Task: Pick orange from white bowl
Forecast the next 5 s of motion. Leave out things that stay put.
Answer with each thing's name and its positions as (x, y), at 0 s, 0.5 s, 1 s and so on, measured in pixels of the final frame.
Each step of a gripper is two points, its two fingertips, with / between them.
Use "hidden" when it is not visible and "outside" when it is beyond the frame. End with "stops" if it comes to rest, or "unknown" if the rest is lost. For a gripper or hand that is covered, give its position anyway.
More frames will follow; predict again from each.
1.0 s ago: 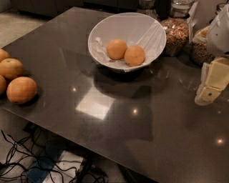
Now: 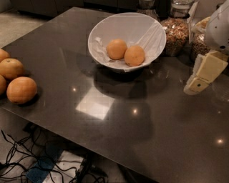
robot gripper: (189, 92)/(193, 30) (176, 76)/(184, 16) (170, 66)/(180, 6) (161, 61)/(169, 6) (152, 56)/(158, 7) (145, 56)/(149, 11) (141, 57)/(144, 17) (138, 57)/(140, 25) (136, 59)/(138, 31) (135, 63)/(137, 35) (134, 66)/(135, 40)

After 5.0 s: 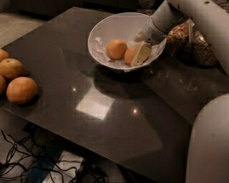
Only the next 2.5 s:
orange: (135, 56) (134, 56) (134, 55) (135, 53) (138, 44) (141, 36)
robot gripper: (134, 66)/(135, 40) (132, 67)/(133, 45) (131, 66)/(132, 48) (131, 63)/(133, 46) (134, 55)/(136, 37) (137, 48)/(139, 28)

